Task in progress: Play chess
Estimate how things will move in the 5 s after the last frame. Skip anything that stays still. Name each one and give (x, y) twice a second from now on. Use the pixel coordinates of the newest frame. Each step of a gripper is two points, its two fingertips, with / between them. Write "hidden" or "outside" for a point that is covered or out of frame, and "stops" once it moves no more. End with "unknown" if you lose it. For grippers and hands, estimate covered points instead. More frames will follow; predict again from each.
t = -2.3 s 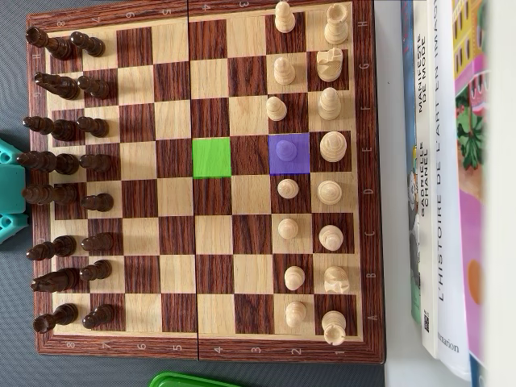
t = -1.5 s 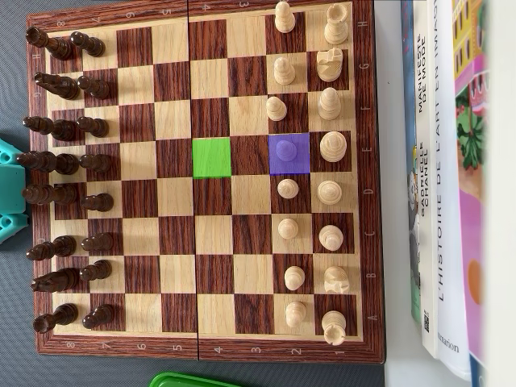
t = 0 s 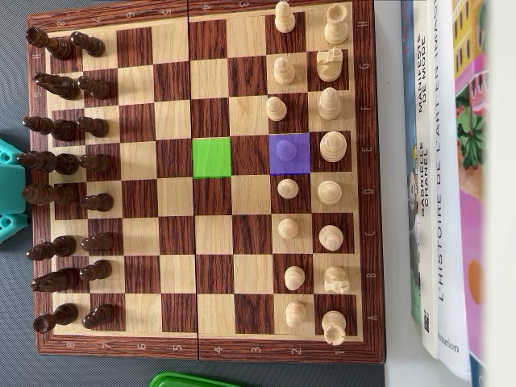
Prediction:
gripper: outside outside outside outside outside (190, 111)/(190, 150) (207, 139)/(208, 165) (244, 130)/(245, 152) (263, 117)/(264, 137) (282, 120)/(283, 139) (290, 129)/(290, 147)

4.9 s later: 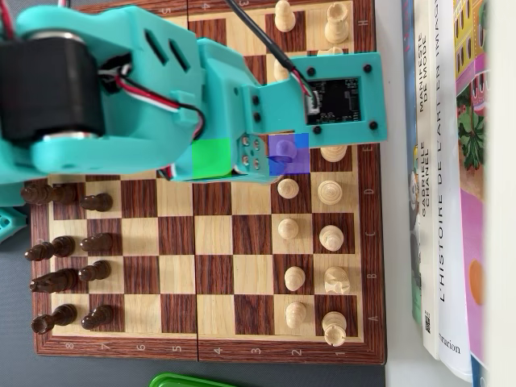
white chess pawn: (286, 151) (286, 151) (286, 151) (286, 151) (286, 150) (281, 148) (256, 147) (217, 147) (210, 147) stops
gripper: (285, 126)/(285, 144) (294, 136)/(293, 154) (292, 140)/(291, 157) (292, 140)/(292, 157) (291, 138)/(291, 144) (292, 137)/(292, 141) (258, 136)/(258, 140) (216, 133)/(216, 137) (209, 140)/(209, 144) (210, 142)/(210, 146) (211, 141)/(211, 150)

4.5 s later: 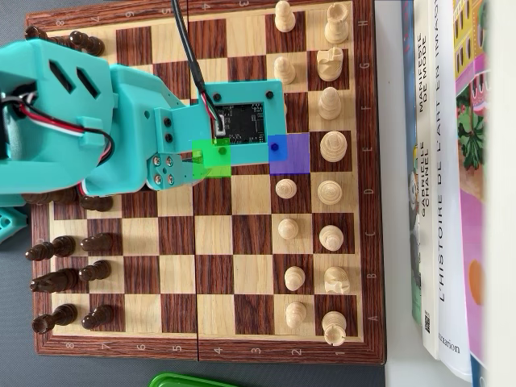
gripper: (210, 142)/(210, 146) (211, 141)/(211, 150) (210, 139)/(210, 148) (211, 130)/(211, 140) (186, 146)/(186, 158) (130, 166)/(129, 179) (116, 163)/(116, 176) (123, 162)/(123, 173) (134, 159)/(135, 170) (150, 150)/(150, 162) (119, 135)/(120, 150)

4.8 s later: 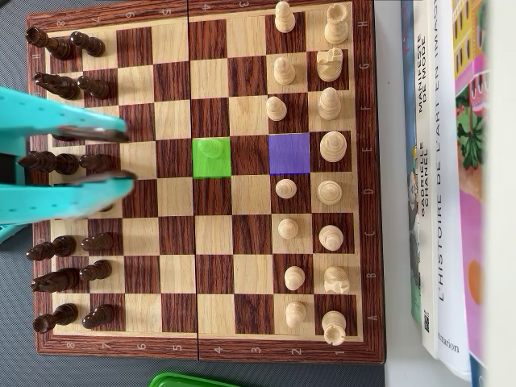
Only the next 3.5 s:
gripper: (133, 141)/(134, 155) (55, 123)/(57, 141) outside outside outside outside outside outside

